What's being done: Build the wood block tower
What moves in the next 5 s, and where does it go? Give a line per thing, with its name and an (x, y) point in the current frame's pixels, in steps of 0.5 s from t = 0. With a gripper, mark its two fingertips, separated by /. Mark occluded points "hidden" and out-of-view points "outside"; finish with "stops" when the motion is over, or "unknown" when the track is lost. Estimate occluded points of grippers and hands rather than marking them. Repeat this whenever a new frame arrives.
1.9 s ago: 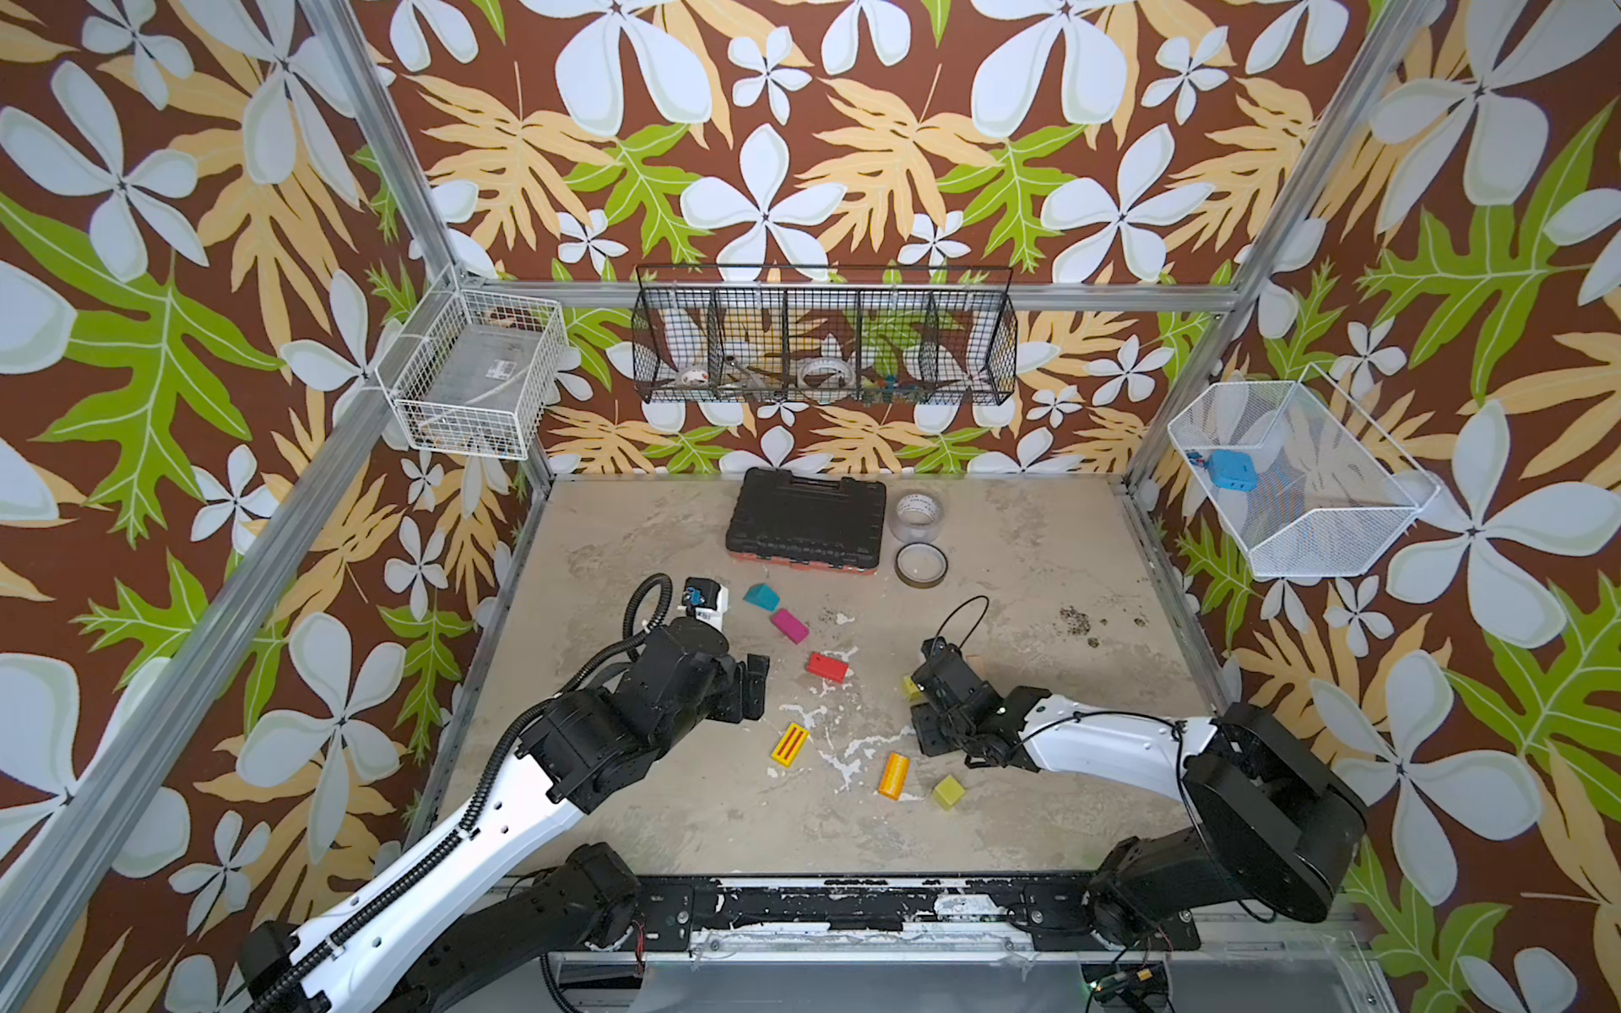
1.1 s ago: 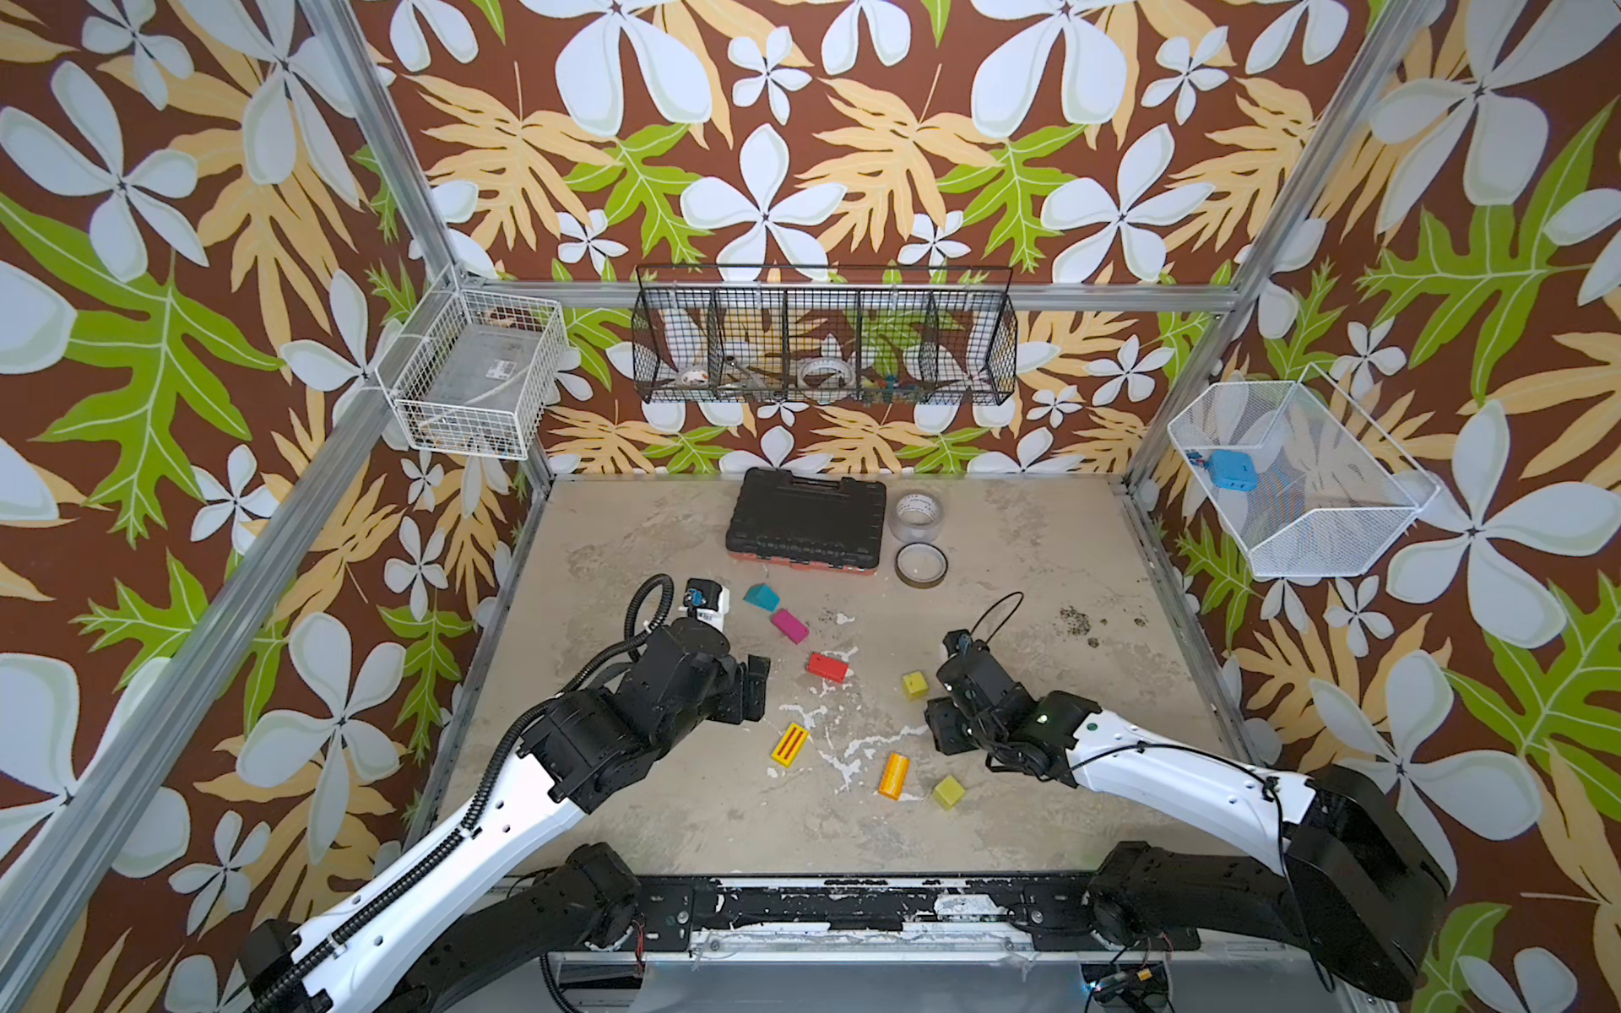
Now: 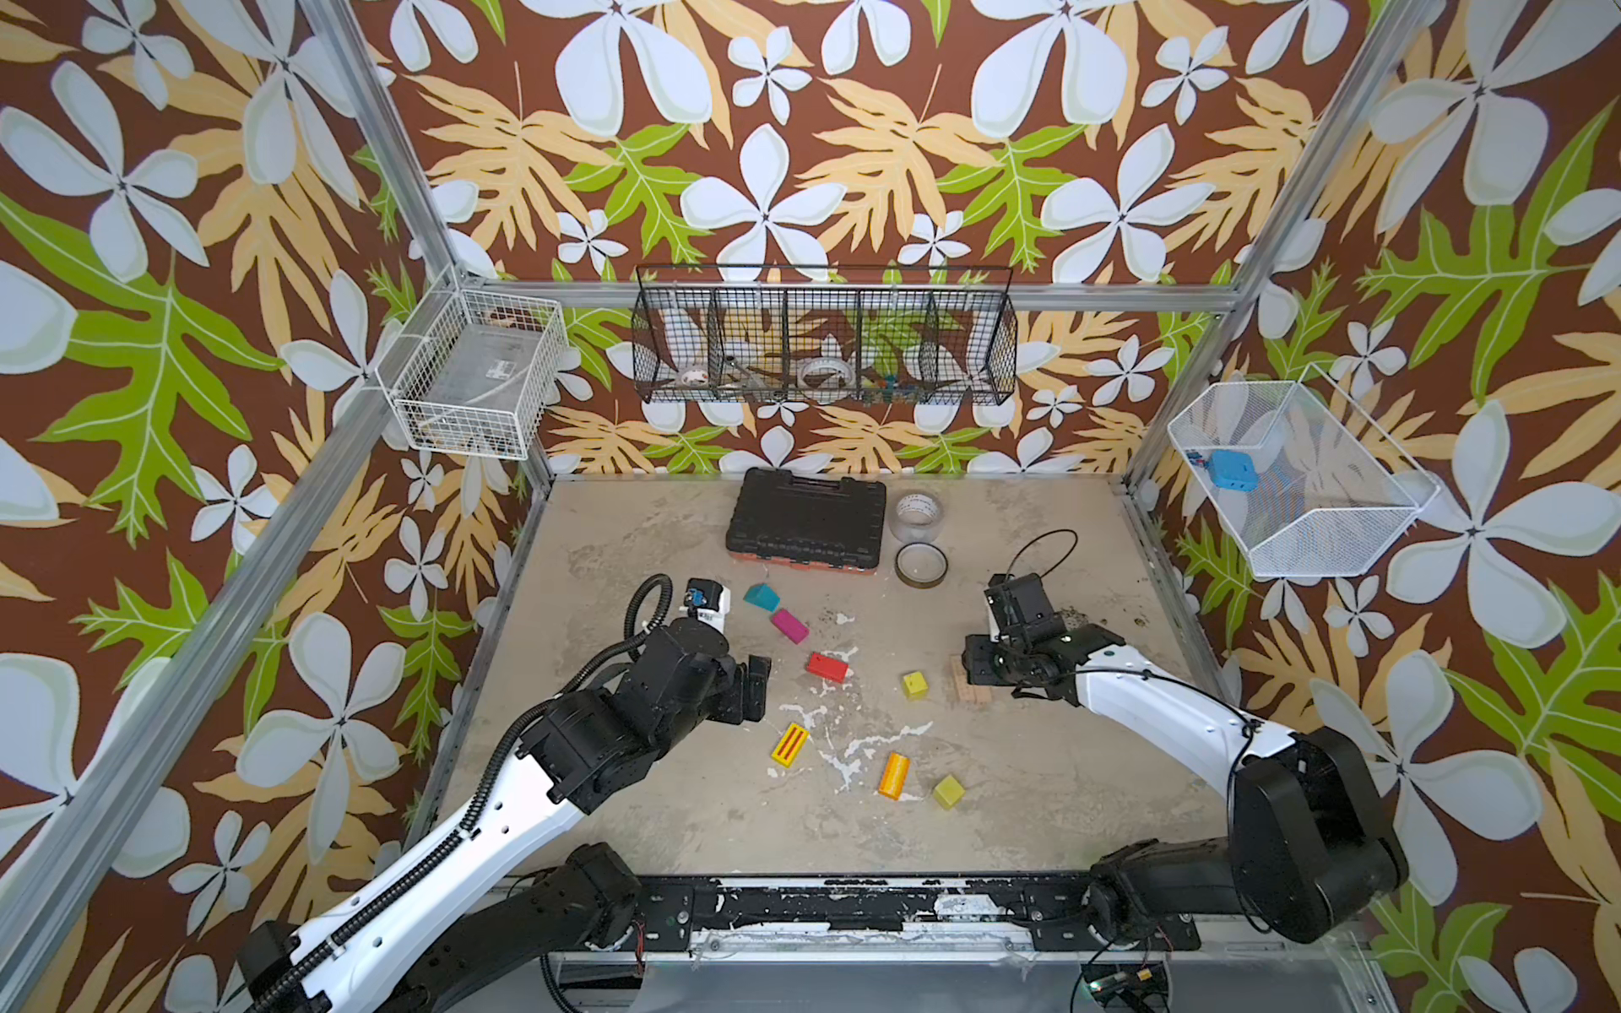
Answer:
robot's right gripper: (966, 659)/(1001, 660) (958, 666)/(991, 667) (955, 669)/(988, 670) (953, 670)/(986, 670) (949, 672)/(990, 672) (946, 668)/(997, 668) (912, 681)/(961, 669) (881, 754)/(924, 731) (864, 783)/(905, 753) (855, 793)/(895, 757) (865, 809)/(905, 773)

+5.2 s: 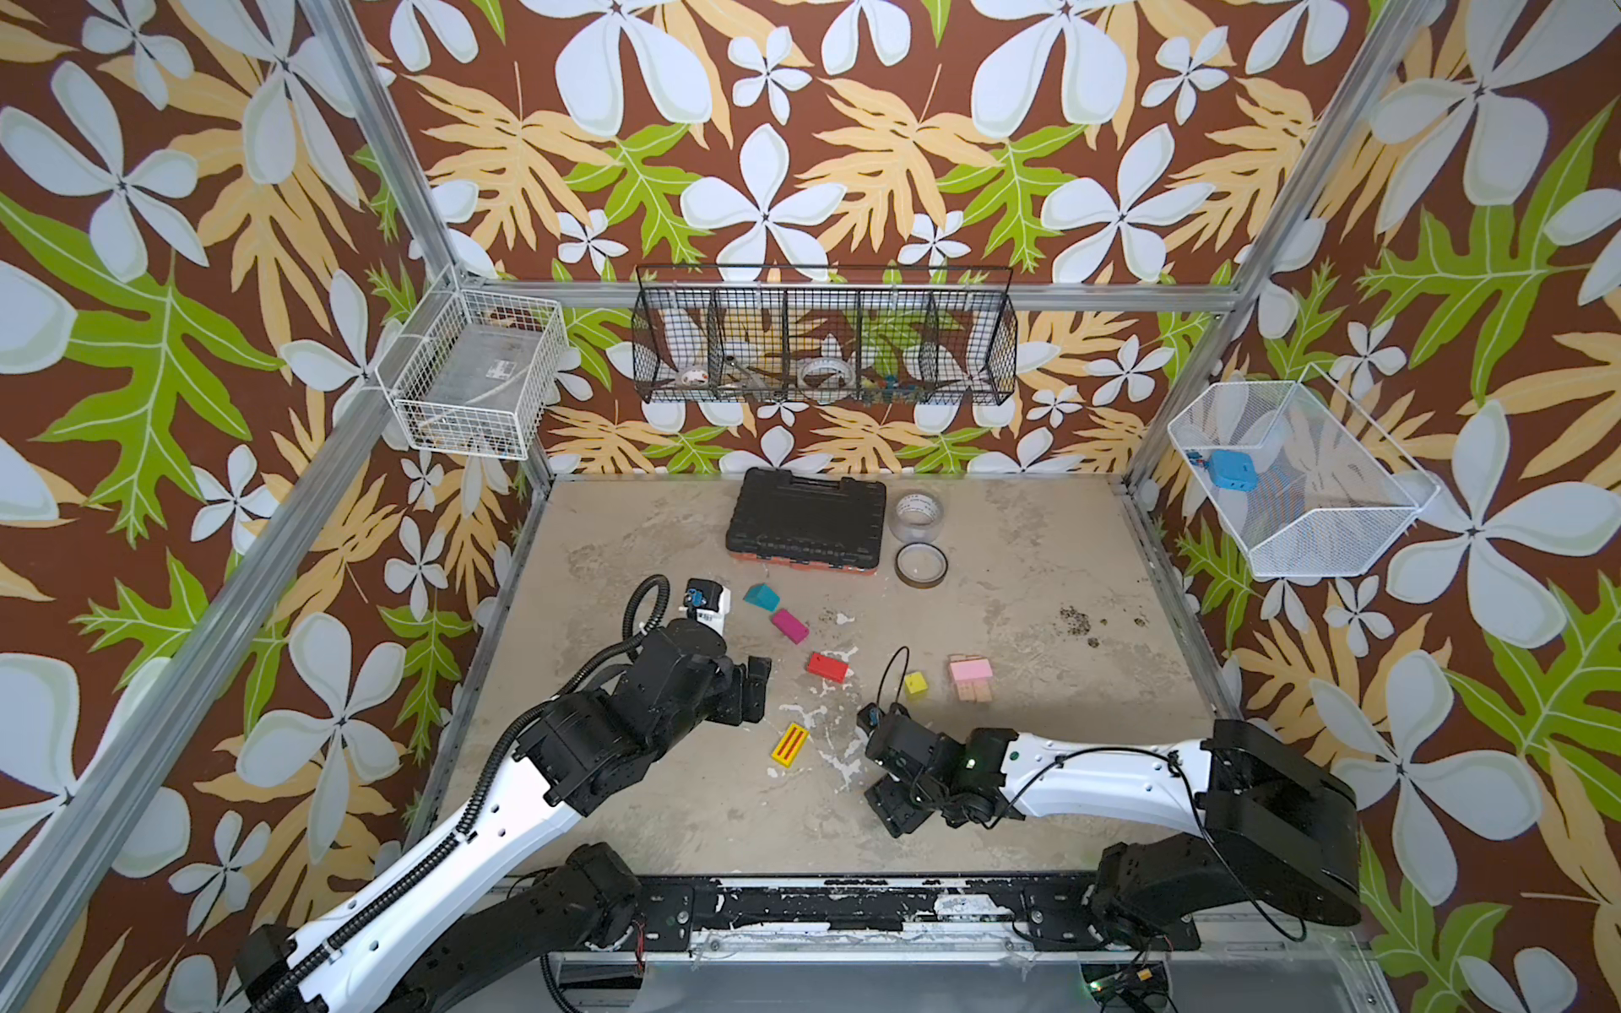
robot's right gripper: (874, 807)/(911, 777) (891, 800)/(915, 782) (915, 720)/(945, 709) (958, 687)/(989, 686) stops

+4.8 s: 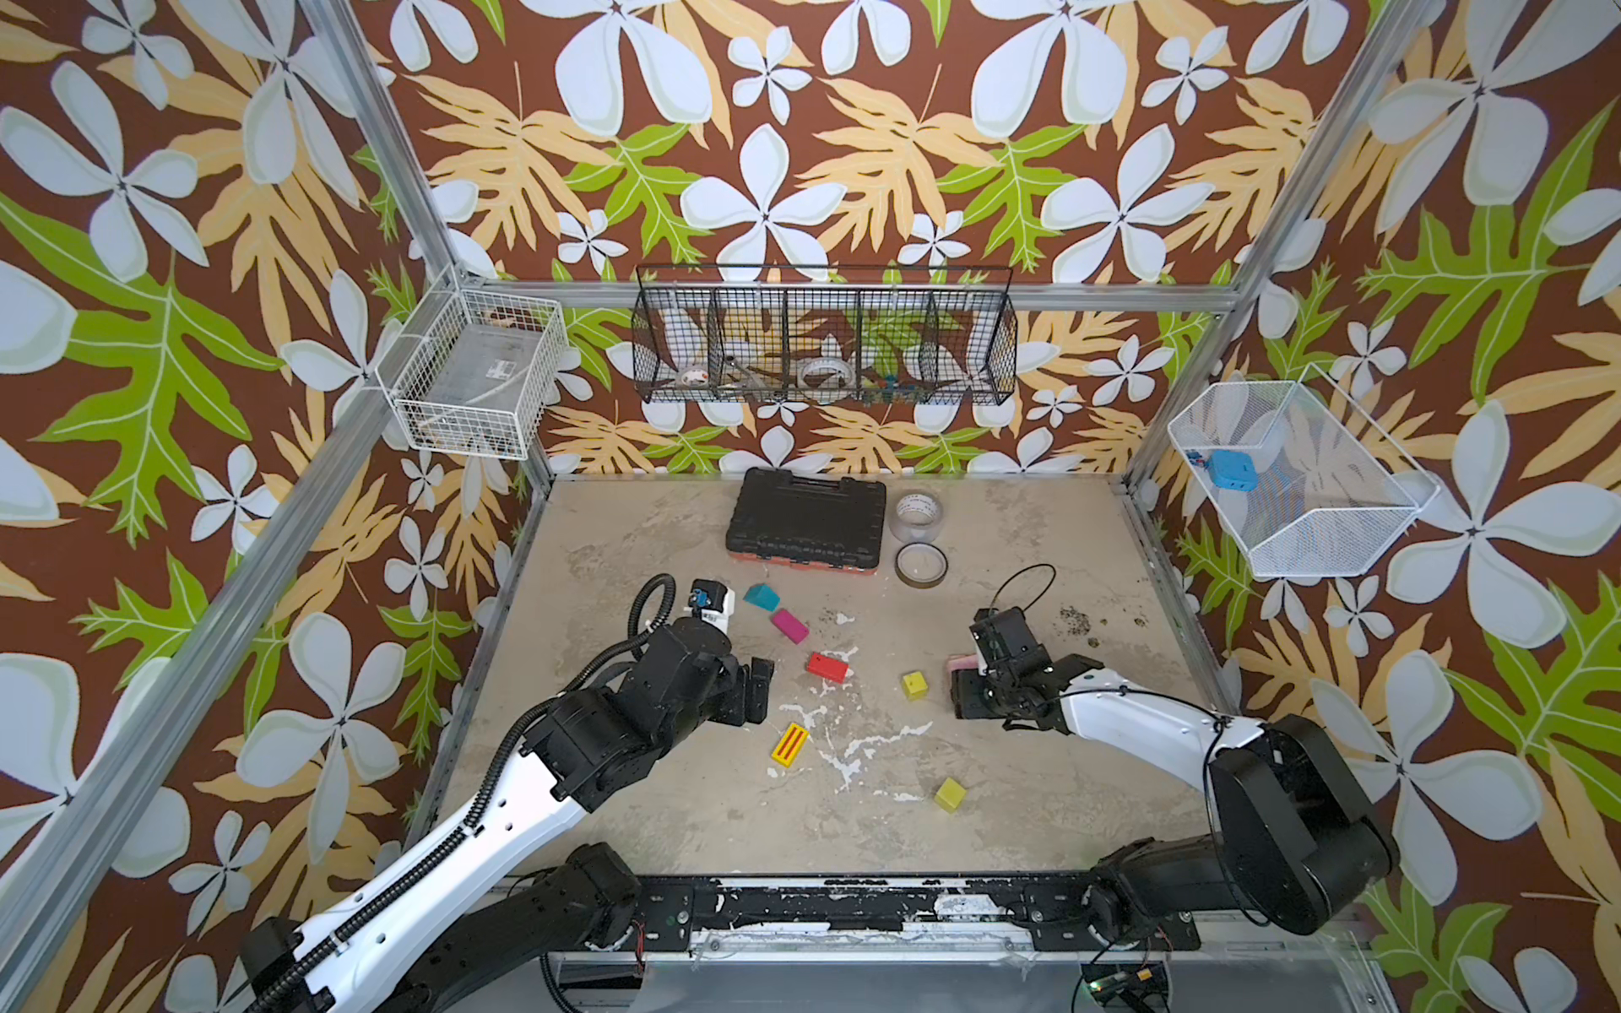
robot's right gripper: (953, 695)/(992, 694) (950, 691)/(1001, 691) (938, 706)/(995, 702) (917, 778)/(964, 761) (919, 792)/(968, 776) (922, 794)/(960, 780) (925, 801)/(952, 790) (934, 800)/(953, 793) (938, 790)/(956, 784) (937, 772)/(954, 768) (913, 747)/(959, 736)

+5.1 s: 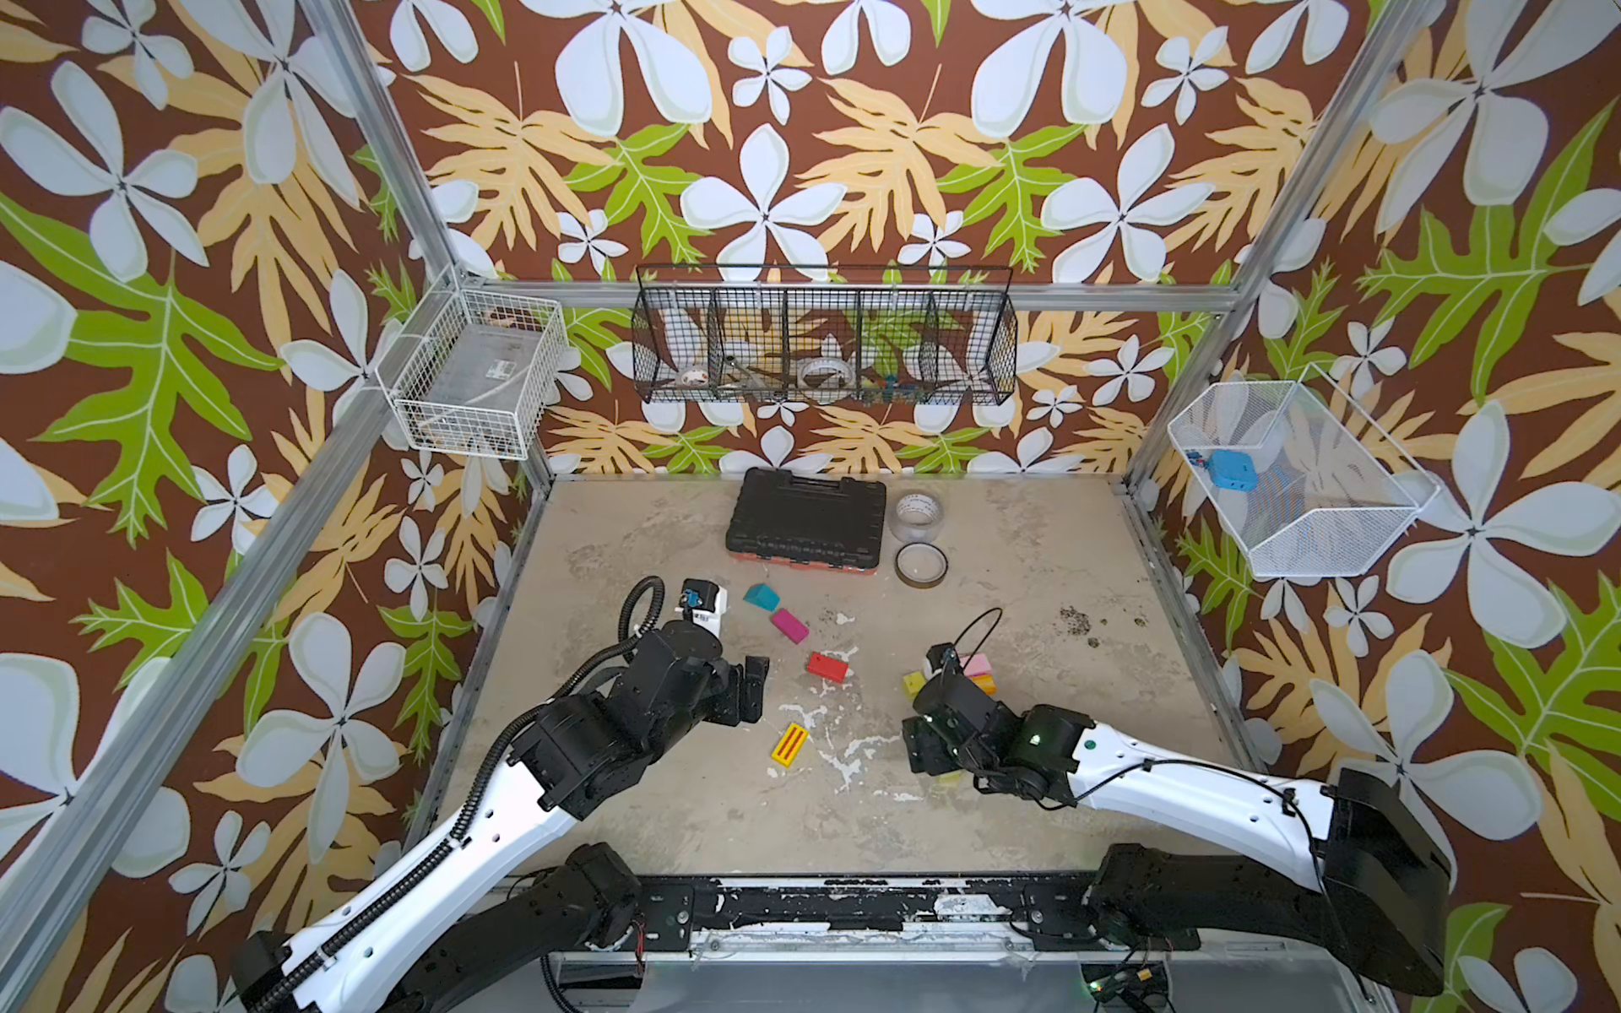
robot's right gripper: (905, 734)/(955, 722) (812, 680)/(870, 668) (791, 665)/(847, 652) (816, 677)/(869, 665) (835, 678)/(877, 670) (822, 675)/(874, 667) (799, 670)/(851, 660) (816, 665)/(848, 659) (827, 653)/(857, 648) (931, 644)/(964, 643) (963, 664)/(996, 664)

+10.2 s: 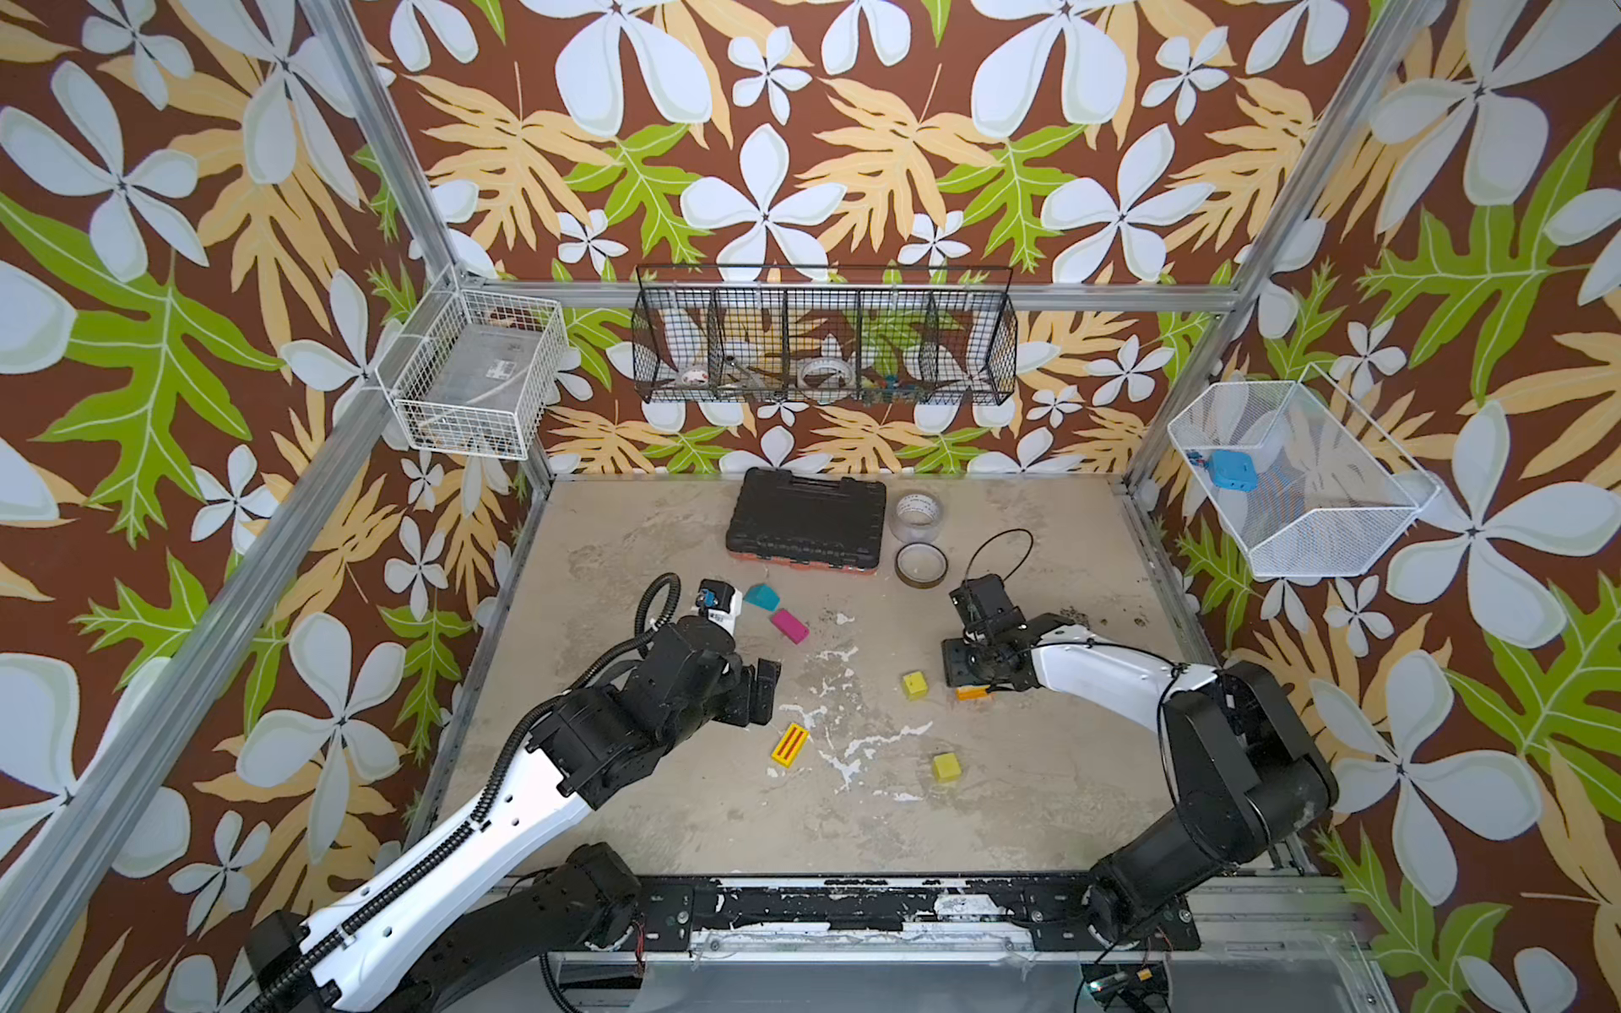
yellow block with red print: (790, 745) (790, 745) (790, 745) (790, 745) (790, 745) (790, 745) hidden hidden hidden hidden (833, 691)
robot's right gripper: (950, 666)/(986, 663) (945, 669)/(992, 666) (943, 637)/(1005, 634) (819, 729)/(865, 687) (791, 762)/(833, 715) (773, 777)/(812, 725) (771, 772)/(806, 727) (771, 766)/(800, 728) (780, 763)/(803, 733) (796, 749)/(817, 724) (862, 673)/(891, 657)

